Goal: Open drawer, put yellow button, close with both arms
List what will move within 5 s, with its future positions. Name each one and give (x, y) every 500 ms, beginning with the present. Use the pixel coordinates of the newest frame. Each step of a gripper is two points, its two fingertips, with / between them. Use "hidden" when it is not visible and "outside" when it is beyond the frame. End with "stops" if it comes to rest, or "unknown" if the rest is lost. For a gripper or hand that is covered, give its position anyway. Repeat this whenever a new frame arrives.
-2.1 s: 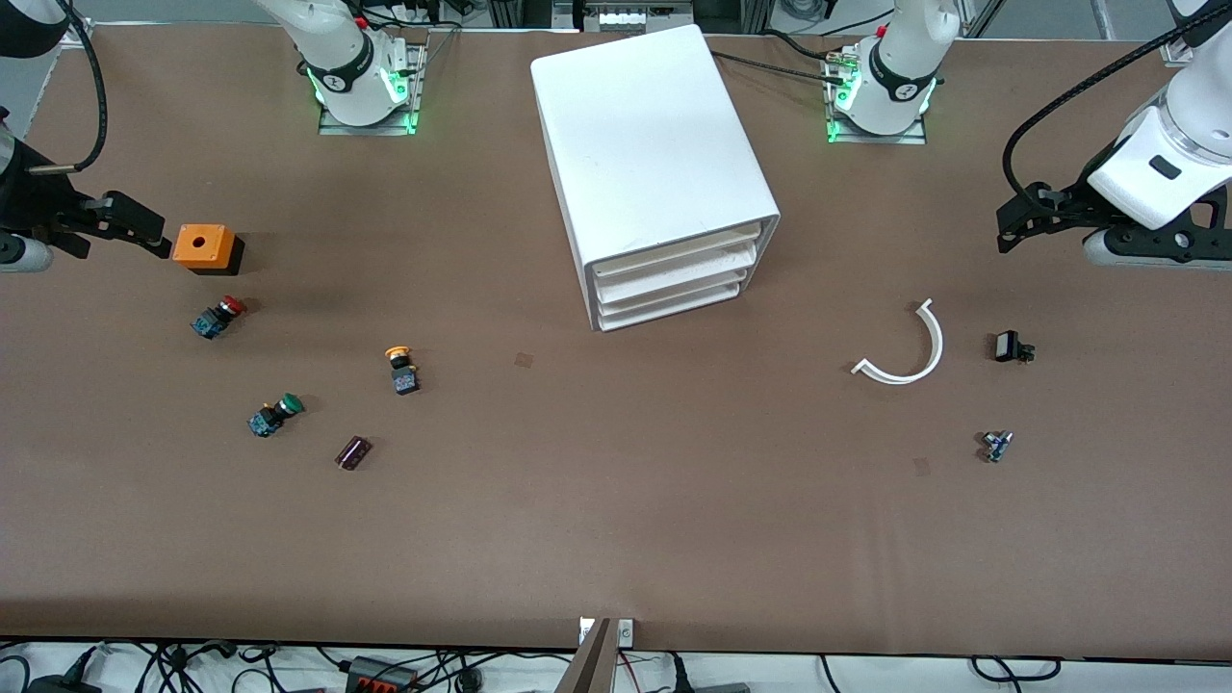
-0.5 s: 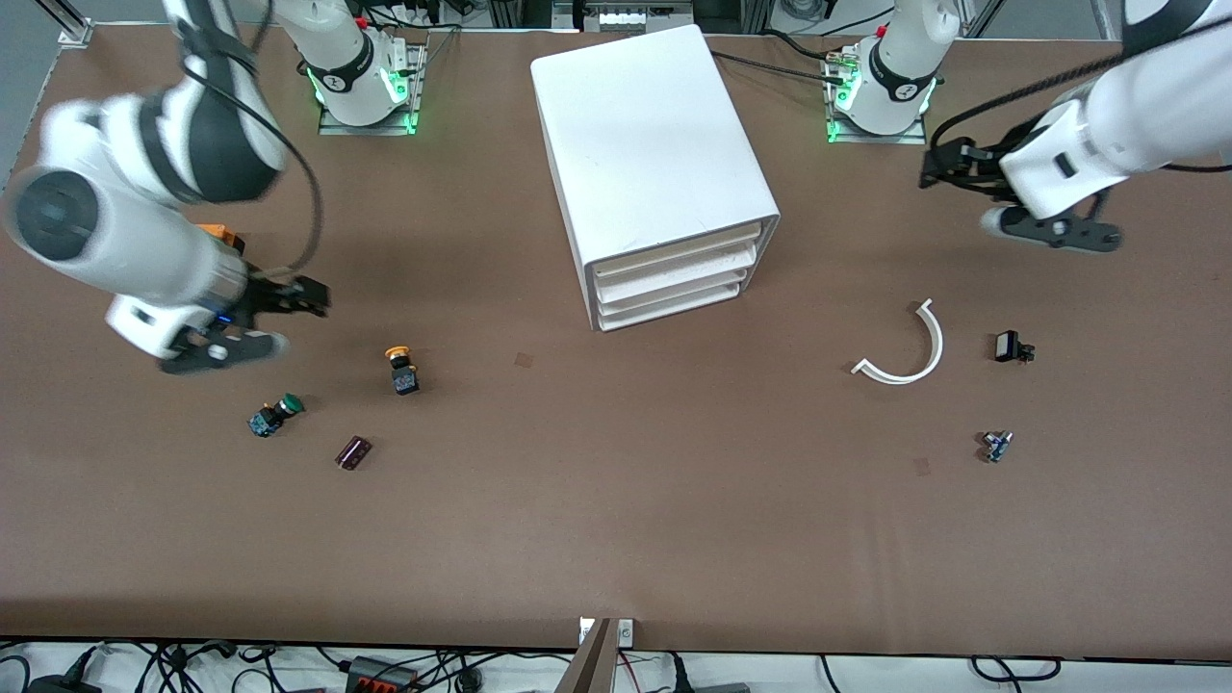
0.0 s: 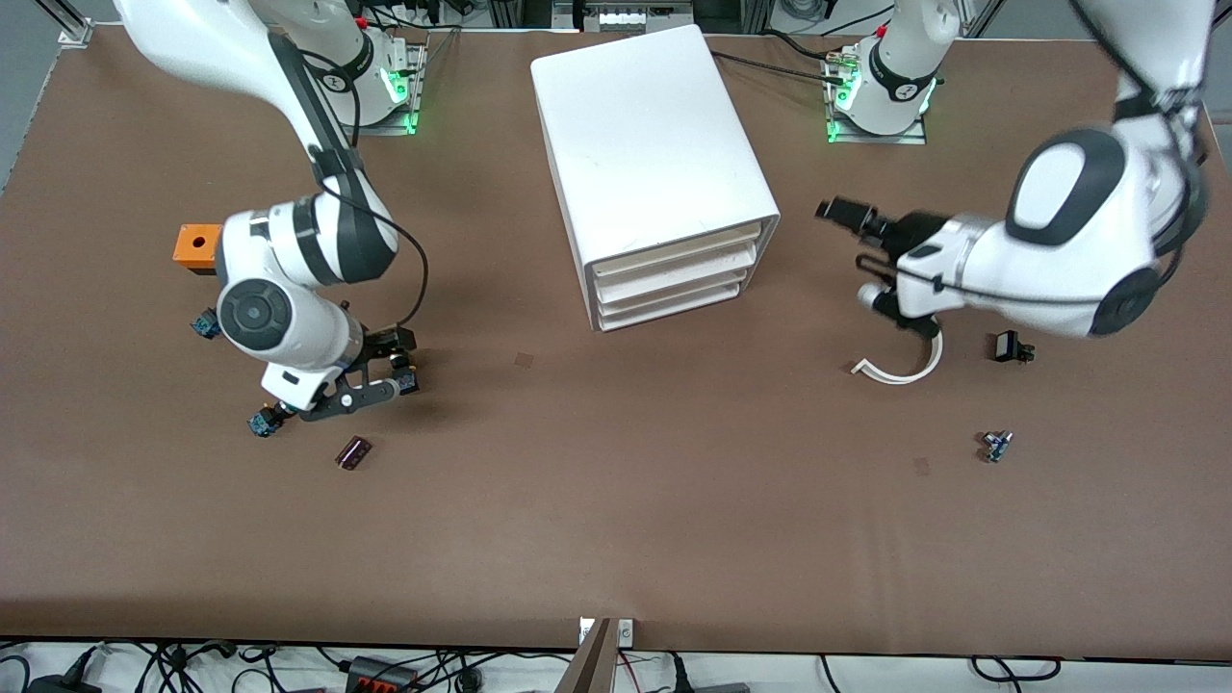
yellow push button: (402, 370) (402, 370) (402, 370) (402, 370) (406, 377) (393, 392) (449, 377) (548, 345) (642, 306) (681, 299) (687, 297)
white drawer: (668, 216) (668, 216) (668, 216) (668, 216) (668, 216) (674, 234) (685, 274) stops
robot's left gripper: (821, 209)/(862, 233) (769, 251)/(784, 285) (750, 249)/(754, 279) (728, 232)/(728, 256) (719, 237)/(719, 243) (726, 261)/(726, 267) (744, 317)/(745, 323) (786, 319)/(794, 344) (842, 307)/(874, 329) (885, 311)/(938, 326) (924, 332)/(985, 346)
robot's right gripper: (344, 364)/(399, 350) (371, 377)/(421, 364) (382, 374)/(430, 363) (388, 372)/(423, 364) (393, 381)/(415, 376) (378, 399)/(403, 392) (430, 388)/(458, 379) (533, 344)/(562, 334) (636, 306)/(664, 297) (672, 302)/(698, 296) (673, 296)/(698, 290)

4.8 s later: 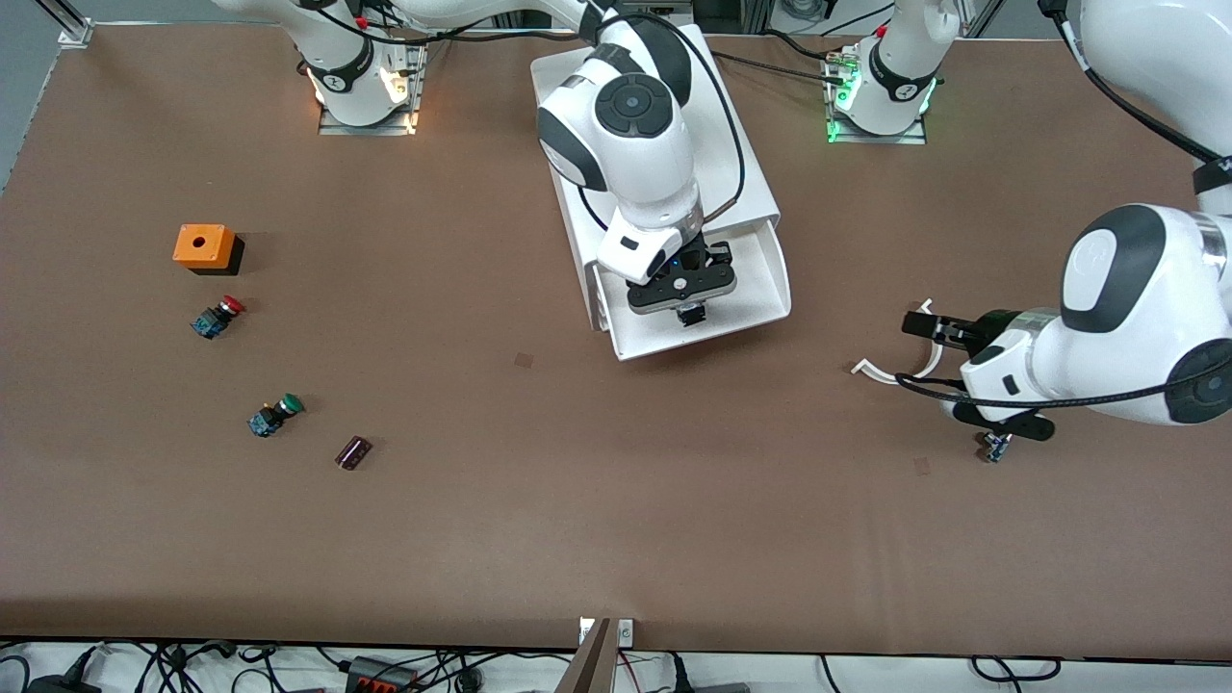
white drawer: (687, 283) (687, 283) (687, 283) (687, 283) (687, 283) (687, 283) (687, 283) (687, 283) (687, 283) (687, 282) (676, 243)
robot's left gripper: (907, 324)/(965, 339) (929, 349)/(990, 361) (936, 357)/(996, 365) (934, 357)/(994, 366) (921, 357)/(981, 364) (821, 384)/(881, 373) (777, 398)/(834, 383) (731, 424)/(786, 406) (705, 421)/(755, 398) (687, 360)/(741, 341) (660, 310)/(715, 297)
robot's right gripper: (673, 304)/(699, 298) (664, 292)/(703, 284) (618, 304)/(685, 296) (439, 371)/(510, 365) (278, 374)/(352, 369) (197, 362)/(272, 363) (85, 324)/(158, 327) (47, 303)/(127, 305) (62, 268)/(140, 270) (69, 255)/(145, 257) (70, 255)/(147, 257)

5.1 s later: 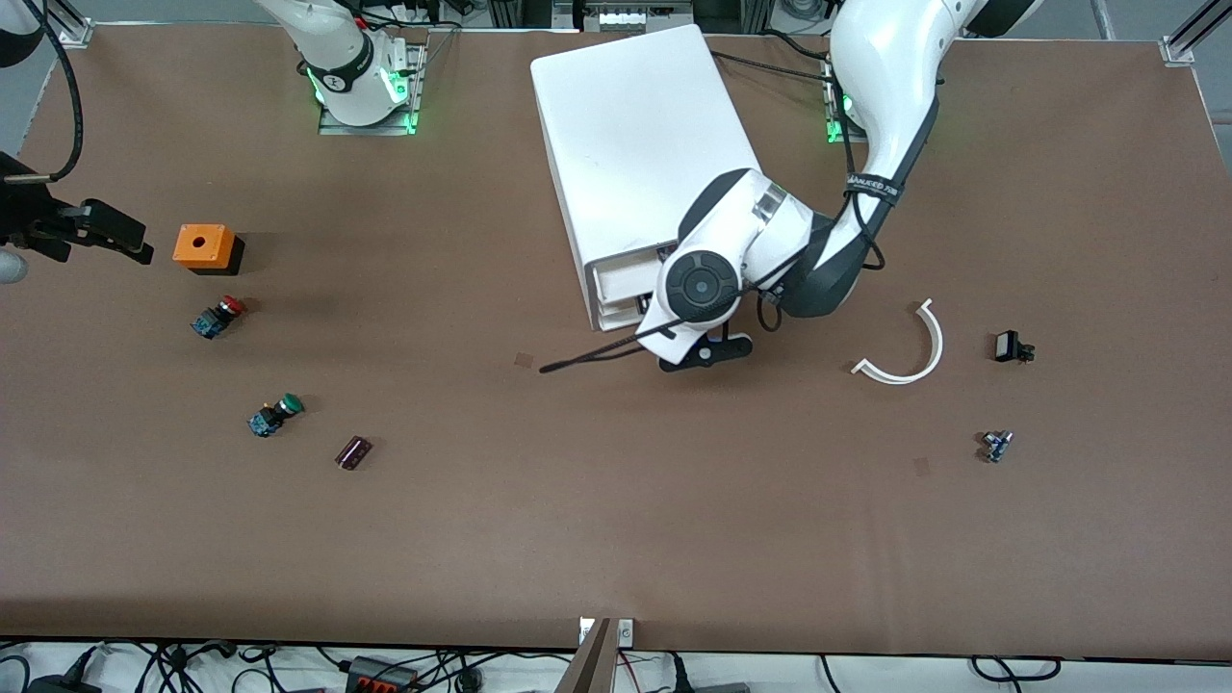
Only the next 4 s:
robot's left gripper: (657, 300)/(713, 288) (652, 280)/(707, 270) (748, 336)/(808, 326) (893, 323)/(963, 317) (992, 287)/(1070, 292) (990, 260)/(1068, 269) stops

